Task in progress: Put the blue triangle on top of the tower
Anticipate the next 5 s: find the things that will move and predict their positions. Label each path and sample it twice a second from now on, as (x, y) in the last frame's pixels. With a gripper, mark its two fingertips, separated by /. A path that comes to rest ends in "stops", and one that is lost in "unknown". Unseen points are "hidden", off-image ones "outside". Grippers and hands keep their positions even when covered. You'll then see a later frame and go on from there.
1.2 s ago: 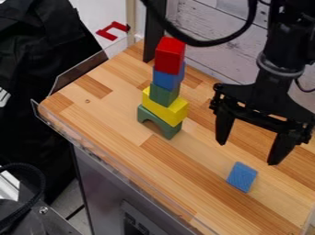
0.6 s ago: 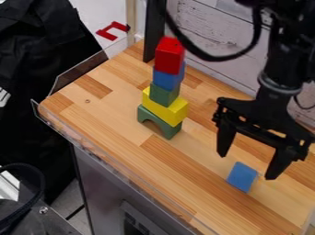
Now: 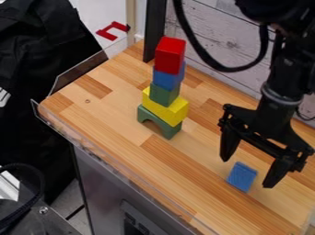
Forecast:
blue triangular block: (242, 177) (243, 177) (245, 178) (245, 178) (244, 178) (259, 131) (238, 70) (208, 25) (193, 30) (177, 34) (171, 35)
black robot gripper: (225, 160)/(267, 187) (227, 169)/(267, 196) (229, 174)/(269, 200) (230, 175)/(263, 194) (230, 175)/(258, 190) (242, 128)/(276, 143) (219, 70)/(256, 79) (189, 28)/(226, 32) (175, 31)/(210, 37) (160, 35)/(193, 41) (154, 35)/(187, 41)

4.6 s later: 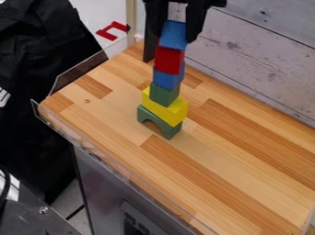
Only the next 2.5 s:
black robot gripper: (157, 36)/(190, 42) (153, 35)/(186, 41) (151, 42)/(189, 48) (149, 44)/(195, 51) outside (243, 67)/(300, 98)

